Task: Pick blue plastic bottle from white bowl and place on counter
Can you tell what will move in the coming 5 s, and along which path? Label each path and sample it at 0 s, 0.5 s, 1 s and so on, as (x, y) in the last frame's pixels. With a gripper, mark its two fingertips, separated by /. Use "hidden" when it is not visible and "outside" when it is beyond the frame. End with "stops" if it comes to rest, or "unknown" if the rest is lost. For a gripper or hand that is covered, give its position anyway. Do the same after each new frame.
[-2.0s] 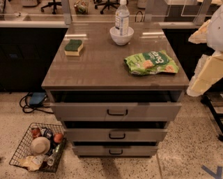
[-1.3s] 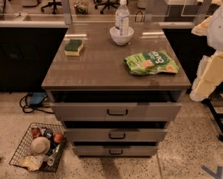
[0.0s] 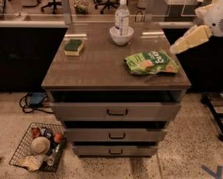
clear plastic bottle with blue label: (122, 21) (122, 21) (122, 21) (122, 21) (122, 21) (122, 21) (122, 21) (122, 21) (122, 21) (118, 20) (115, 20)
robot gripper with yellow fingers: (172, 51)/(175, 43) (164, 43)/(167, 37) (157, 34)/(159, 30) (146, 27)/(148, 23) (129, 21)/(132, 17) (118, 16)/(123, 11) (112, 14)/(118, 10) (110, 18)/(116, 13) (106, 23)/(112, 17) (106, 21)/(112, 16) (108, 20)/(113, 16)

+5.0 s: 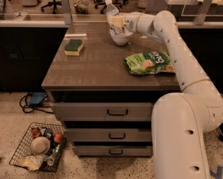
clear plastic bottle with blue label: (115, 20) (113, 21) (115, 17) (118, 11) (121, 5) (129, 1) (138, 0) (135, 0) (131, 0) (131, 9) (121, 22)
robot gripper with yellow fingers: (108, 20)/(113, 16) (106, 20)/(111, 16) (107, 15)/(113, 12) (110, 8)/(116, 6) (113, 0)/(120, 0) (120, 0)/(129, 0) (128, 0)/(140, 0) (125, 0)/(138, 0) (121, 0)/(134, 0) (122, 2)/(136, 0) (113, 15)/(127, 11)

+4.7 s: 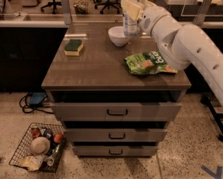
clear plastic bottle with blue label: (131, 13) (116, 26) (97, 26) (84, 22) (85, 26) (86, 32) (85, 37) (84, 42) (85, 46) (87, 49) (89, 51)
robot gripper with yellow fingers: (123, 3)/(137, 0) (108, 21)/(122, 17) (88, 21)/(104, 16) (74, 17)/(90, 10) (74, 22)/(91, 14) (75, 29)/(91, 20) (75, 35)/(91, 27) (74, 40)/(90, 33) (75, 44)/(91, 37) (78, 48)/(94, 41) (79, 49)/(95, 42)

